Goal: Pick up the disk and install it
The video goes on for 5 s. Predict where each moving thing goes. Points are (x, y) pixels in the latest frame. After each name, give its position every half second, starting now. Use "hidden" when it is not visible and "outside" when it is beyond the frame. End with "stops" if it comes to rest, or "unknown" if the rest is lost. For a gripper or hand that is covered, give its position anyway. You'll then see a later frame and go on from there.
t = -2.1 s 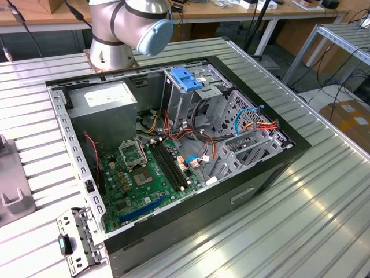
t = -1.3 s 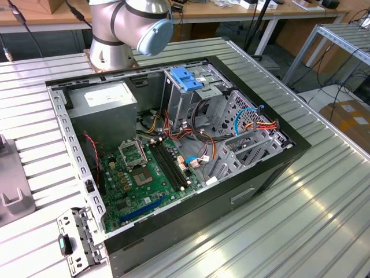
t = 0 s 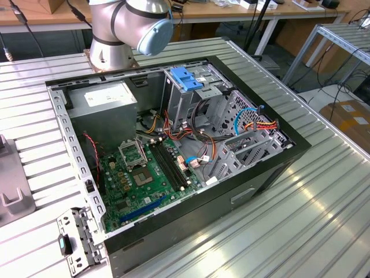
hard disk in blue caddy: hidden hidden (1, 63) (2, 61) (3, 59) (4, 57) (4, 55) (5, 53) (5, 51) (6, 50) (6, 48)

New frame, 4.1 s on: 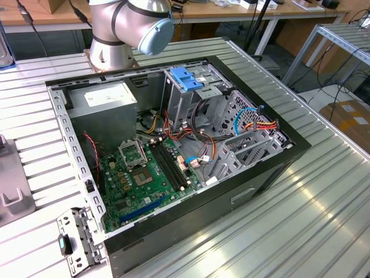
hard disk in blue caddy: (5, 51) (6, 49) (6, 48) (7, 46) (8, 44) (8, 43) (9, 41) (10, 40) (11, 39) stops

